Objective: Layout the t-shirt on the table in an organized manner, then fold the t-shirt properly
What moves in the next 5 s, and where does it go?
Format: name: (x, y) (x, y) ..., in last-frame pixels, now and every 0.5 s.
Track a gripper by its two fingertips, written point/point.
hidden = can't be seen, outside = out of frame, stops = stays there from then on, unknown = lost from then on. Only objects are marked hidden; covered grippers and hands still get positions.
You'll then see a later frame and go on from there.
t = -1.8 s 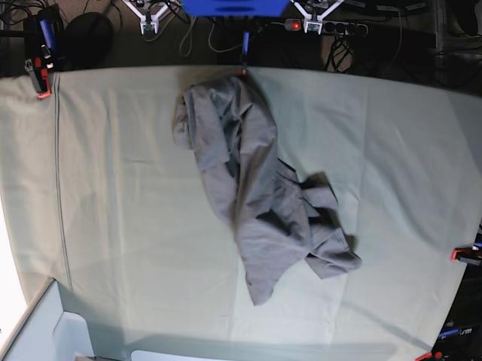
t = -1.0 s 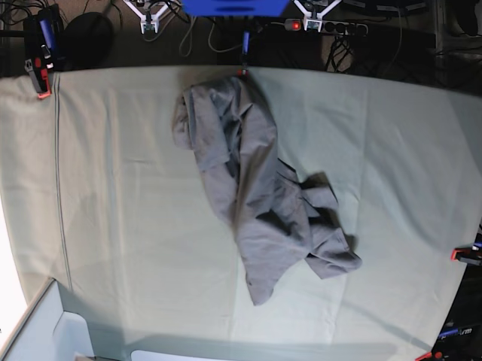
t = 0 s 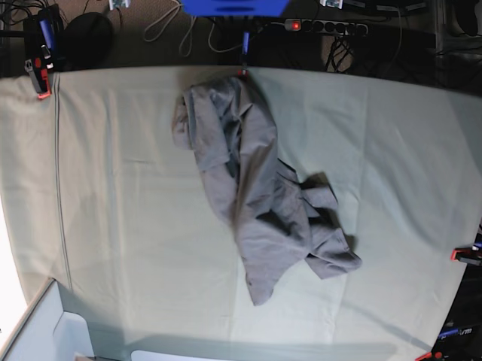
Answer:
robot's left gripper: outside (321, 15)/(321, 15) (329, 52)/(328, 52) (347, 71)/(326, 67) (365, 113)/(335, 109) (368, 131)/(337, 128) (358, 185)/(329, 184) (351, 187)/(325, 187) (344, 191)/(334, 191) (338, 197)/(328, 197) (334, 191)/(323, 191)
robot's right gripper: outside (109, 22)/(108, 23) (104, 63)/(103, 63) (107, 105)/(105, 105) (140, 121)/(116, 123) (154, 137)/(130, 140) (159, 131)/(135, 134) (157, 126)/(134, 129) stops

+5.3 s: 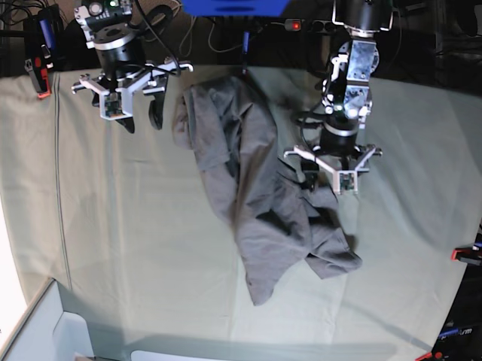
grey t-shirt: (260, 191) (268, 189) (290, 184) (308, 180) (313, 178) (315, 177) (306, 182) (283, 196) (261, 186) (275, 178) (267, 179)
robot's left gripper: (339, 188)/(315, 188) (335, 184)/(312, 184) (345, 191)/(344, 192) (392, 171)/(391, 171) (390, 141)/(389, 141) (389, 133)/(388, 133) (389, 134)/(388, 135) (390, 134)/(389, 134) (390, 137)/(388, 137) (386, 134)/(385, 134) (400, 128)/(378, 133)
robot's right gripper: (159, 125)/(136, 128) (158, 124)/(135, 127) (158, 125)/(134, 128) (235, 124)/(206, 134) (281, 133)/(255, 148) (261, 151)/(236, 164) (240, 164)/(239, 165) (100, 236)/(98, 235) (63, 221)/(59, 219) (136, 187)/(111, 188) (250, 142)/(224, 154)

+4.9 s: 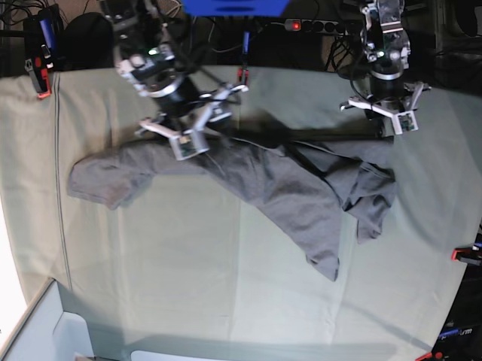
grey t-shirt: (267, 179) (267, 179) (267, 179) (263, 178) (253, 176) (242, 174) (217, 167) (215, 162) (214, 164) (210, 167) (205, 189)
robot's left gripper: (395, 130)/(381, 134) (417, 114)/(385, 123) (421, 112)/(389, 121) (421, 114)/(389, 123) (424, 116)/(392, 125) (424, 123)/(392, 132) (426, 157)/(392, 169) (373, 192)/(337, 199) (317, 237)/(281, 237) (293, 236)/(291, 236) (339, 333)/(337, 333)
robot's right gripper: (232, 142)/(206, 152) (280, 148)/(257, 163) (288, 142)/(267, 159) (270, 146)/(268, 148) (202, 175)/(201, 176) (102, 180)/(99, 180) (40, 153)/(38, 153) (59, 113)/(58, 113) (59, 109)/(57, 109) (58, 108)/(56, 108) (46, 167)/(44, 167)

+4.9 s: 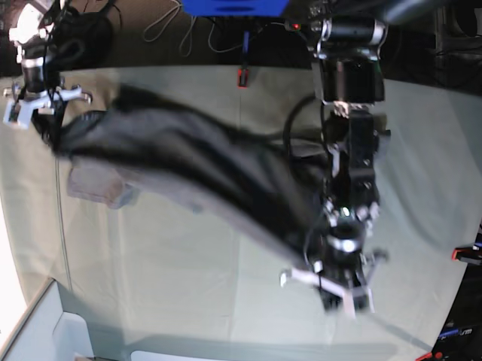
grey t-shirt: (208, 170) (194, 265) (205, 255) (215, 238) (221, 221) (221, 221) (221, 221) (221, 221) (221, 221) (222, 221) (225, 217)
robot's left gripper: (331, 300)/(330, 300) outside outside (332, 201)/(331, 201) (358, 151)/(342, 154) (382, 188)/(351, 197) (329, 207)/(303, 213) (318, 209)/(294, 214) (315, 200)/(303, 202) (311, 198)/(309, 199) (337, 208)/(336, 209)
robot's right gripper: (53, 145)/(52, 144) (18, 291)/(16, 290) (17, 299)/(15, 299) (79, 157)/(78, 157) (81, 96)/(70, 96) (58, 131)/(43, 130) (59, 115)/(44, 114) (50, 113)/(36, 111) (51, 116)/(37, 114) (59, 117)/(44, 116) (86, 142)/(70, 142)

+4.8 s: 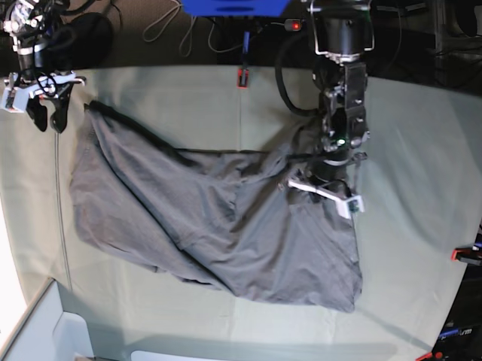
grey t-shirt: (223, 219) (229, 215) (235, 212) (236, 211) (236, 211) (237, 211) (238, 211) (238, 211) (237, 208) (236, 204) (235, 193)
robot's left gripper: (317, 198)/(316, 198) (377, 191)/(376, 191) (422, 160)/(421, 161) (416, 151)/(415, 152) (419, 150)/(419, 151) (434, 156)/(433, 157) (446, 171)/(446, 172) (447, 177)/(446, 178) (447, 177)/(446, 178) (441, 174)/(440, 175) (447, 174)/(446, 175)
robot's right gripper: (61, 130)/(46, 128) (145, 161)/(127, 165) (226, 193)/(202, 205) (221, 220)/(200, 230) (201, 238)/(181, 246) (178, 216)/(159, 224) (178, 211)/(159, 219) (182, 193)/(163, 202) (171, 194)/(169, 195) (140, 178)/(138, 178) (137, 107)/(135, 108)

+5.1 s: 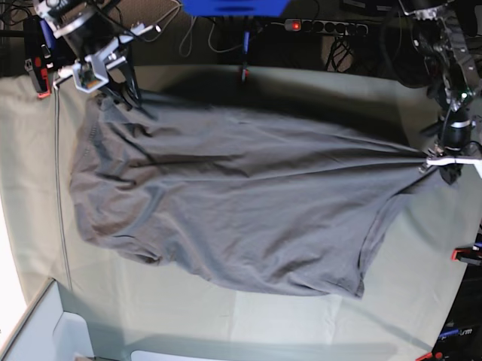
grey t-shirt: (236, 192) (239, 211) (211, 281) (212, 315) (219, 270) (232, 219) (235, 194) (235, 189) stops
robot's left gripper: (452, 179)/(451, 180) (451, 247)/(450, 248) outside outside (394, 319)/(393, 320) (406, 177)/(405, 178) (410, 145)/(409, 146) (403, 114)/(402, 115) (406, 109)/(402, 111) (444, 126)/(429, 138) (440, 111)/(425, 122)
robot's right gripper: (137, 103)/(135, 103) (101, 208)/(99, 208) outside outside (44, 292)/(42, 292) (84, 140)/(83, 140) (90, 86)/(88, 86) (92, 69)/(86, 69) (81, 65)/(73, 64) (72, 87)/(55, 84) (75, 156)/(58, 152)

